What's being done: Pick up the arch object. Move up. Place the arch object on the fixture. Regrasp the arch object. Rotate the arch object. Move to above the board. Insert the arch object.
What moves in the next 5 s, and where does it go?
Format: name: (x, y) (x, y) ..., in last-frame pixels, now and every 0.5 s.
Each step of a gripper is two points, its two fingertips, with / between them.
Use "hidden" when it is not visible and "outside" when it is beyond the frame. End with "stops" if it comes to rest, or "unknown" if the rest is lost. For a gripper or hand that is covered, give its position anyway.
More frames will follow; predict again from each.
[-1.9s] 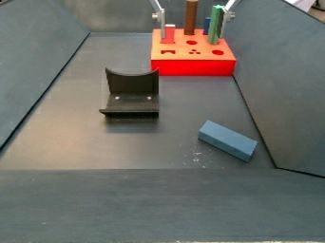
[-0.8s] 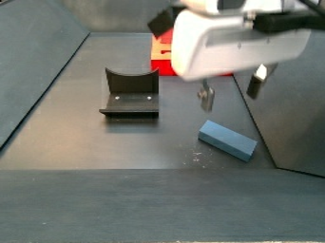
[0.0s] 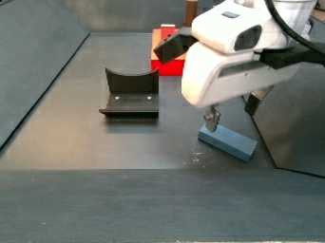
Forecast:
blue arch block: (227, 141) (227, 141) (227, 141) (227, 141) (231, 140) (235, 139) (235, 137) (237, 127) (240, 117) (244, 107) (248, 97)
gripper: (213, 127)/(246, 114) (207, 138)/(241, 123) (207, 142)/(235, 125) (205, 141)/(232, 124) (203, 140)/(230, 124) (212, 137)/(224, 129) (212, 134)/(223, 127) (211, 124)/(223, 117) (213, 115)/(226, 107) (215, 104)/(228, 97) (217, 93)/(231, 87)

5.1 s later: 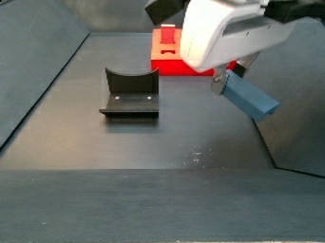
blue arch block: (249, 95) (256, 78) (267, 57) (223, 37) (188, 22) (166, 21) (148, 29) (136, 32) (131, 39) (134, 55) (133, 68)
gripper: (218, 91)/(232, 84) (222, 75)/(237, 69) (228, 54)/(243, 49) (195, 33)/(215, 33) (170, 22)/(191, 23) (151, 16)/(172, 18) (138, 25)/(158, 26) (126, 23)/(146, 24) (120, 22)/(140, 22) (124, 44)/(142, 43) (123, 72)/(140, 72)

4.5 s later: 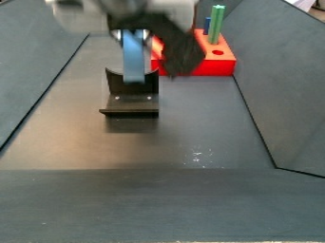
blue arch block: (134, 55) (133, 68) (132, 81) (132, 87) stops
gripper: (124, 44)/(142, 43) (123, 72)/(140, 72) (122, 74)/(139, 74) (108, 62)/(147, 62) (103, 34)/(145, 34) (104, 5)/(147, 4) (106, 8)/(148, 5) (106, 11)/(149, 6) (106, 10)/(149, 7) (106, 9)/(151, 6) (106, 6)/(151, 4)

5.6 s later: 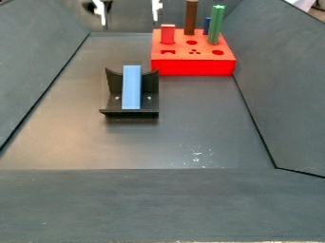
blue arch block: (132, 88) (132, 88) (137, 82) (150, 68) (164, 54) (177, 41) (190, 29) (204, 17) (208, 15) (211, 15) (213, 15)
gripper: (109, 25)/(153, 21) (114, 57)/(154, 54) (116, 78)/(153, 75) (127, 80)/(144, 79) (146, 58)/(164, 57) (174, 28)/(195, 27) outside outside (199, 0)/(219, 3) outside/(221, 3) outside/(218, 3)

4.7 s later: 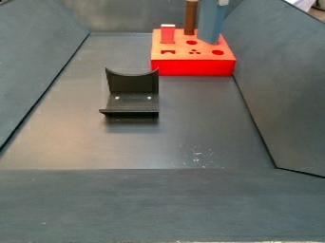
blue arch block: (212, 15) (213, 15) (213, 16) (212, 16) (212, 16) (212, 16) (212, 15) (213, 24) (209, 49) (205, 69) (204, 77)
gripper: outside/(220, 3) outside/(216, 4) outside/(213, 3) outside/(209, 3) (217, 0)/(206, 3) (220, 1)/(203, 2) (222, 2)/(202, 2) (222, 14)/(202, 13) (217, 42)/(198, 42) (212, 65)/(195, 65) (209, 77)/(193, 77)

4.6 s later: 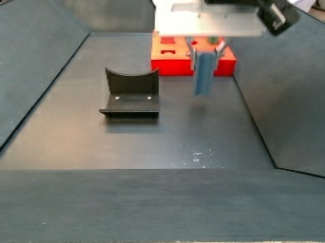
blue arch block: (205, 74) (204, 78) (203, 82) stops
gripper: (211, 68)/(194, 68) (209, 77)/(193, 77) (219, 77)/(183, 77) (219, 77)/(183, 77) (219, 77)/(183, 77) (220, 67)/(183, 66) (225, 48)/(187, 50) (221, 47)/(190, 54) (216, 45)/(195, 57) (210, 44)/(202, 59) (203, 43)/(209, 59)

